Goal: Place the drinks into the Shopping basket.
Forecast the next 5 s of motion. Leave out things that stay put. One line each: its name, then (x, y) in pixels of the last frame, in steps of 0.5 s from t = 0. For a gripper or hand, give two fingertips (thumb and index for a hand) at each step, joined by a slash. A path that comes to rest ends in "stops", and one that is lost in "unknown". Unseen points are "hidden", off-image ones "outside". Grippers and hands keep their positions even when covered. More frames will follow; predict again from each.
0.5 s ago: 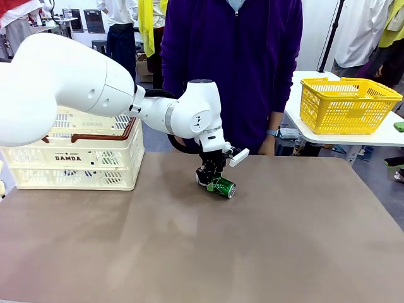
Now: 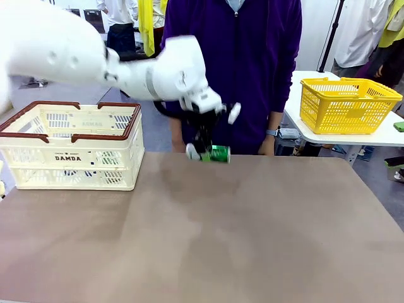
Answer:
green drink can: (208, 153) (168, 137) (127, 122) (86, 107) (98, 113) (109, 121) (107, 136) (110, 138) hidden hidden hidden
hand on the left: (186, 157)/(182, 163) (186, 156)/(182, 162) (186, 155)/(181, 162) (186, 155)/(181, 162) (184, 154)/(180, 161) (184, 153)/(179, 160) (185, 154)/(180, 161) (185, 155)/(180, 162) (183, 155)/(179, 161) (180, 154)/(176, 161) (176, 154)/(171, 161)
hand on the right: (259, 156)/(263, 163) (258, 155)/(261, 163) (256, 154)/(260, 162) (255, 153)/(259, 161) (254, 153)/(258, 161) (254, 153)/(258, 160) (254, 153)/(258, 160) (254, 153)/(257, 160) (253, 154)/(256, 160) (250, 154)/(253, 161) (244, 154)/(248, 161)
robot's left gripper: (207, 163)/(211, 154) (168, 105)/(162, 98) (98, 84)/(83, 84) (96, 105)/(80, 106) (97, 106)/(81, 107) (119, 120)/(103, 119) (117, 139)/(101, 140) (120, 140)/(105, 141) (123, 137)/(99, 137) (117, 130)/(90, 129) (97, 106)/(71, 109)

